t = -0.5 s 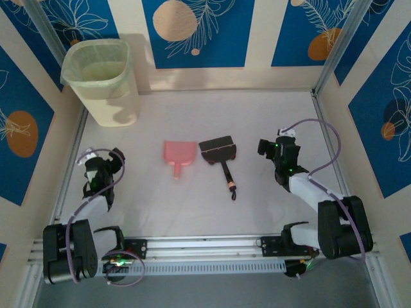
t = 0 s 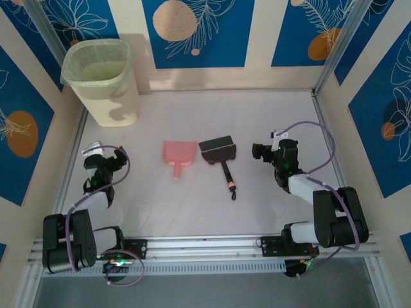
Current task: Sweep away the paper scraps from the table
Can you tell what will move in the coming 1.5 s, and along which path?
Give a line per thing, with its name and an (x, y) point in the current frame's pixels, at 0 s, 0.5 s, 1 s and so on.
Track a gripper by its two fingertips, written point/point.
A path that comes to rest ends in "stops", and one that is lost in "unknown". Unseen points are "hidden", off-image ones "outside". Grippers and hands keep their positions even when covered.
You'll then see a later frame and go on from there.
robot's left gripper: (96, 157)/(117, 148) (108, 150)/(129, 146) (128, 147)/(148, 151) (128, 144)/(149, 148)

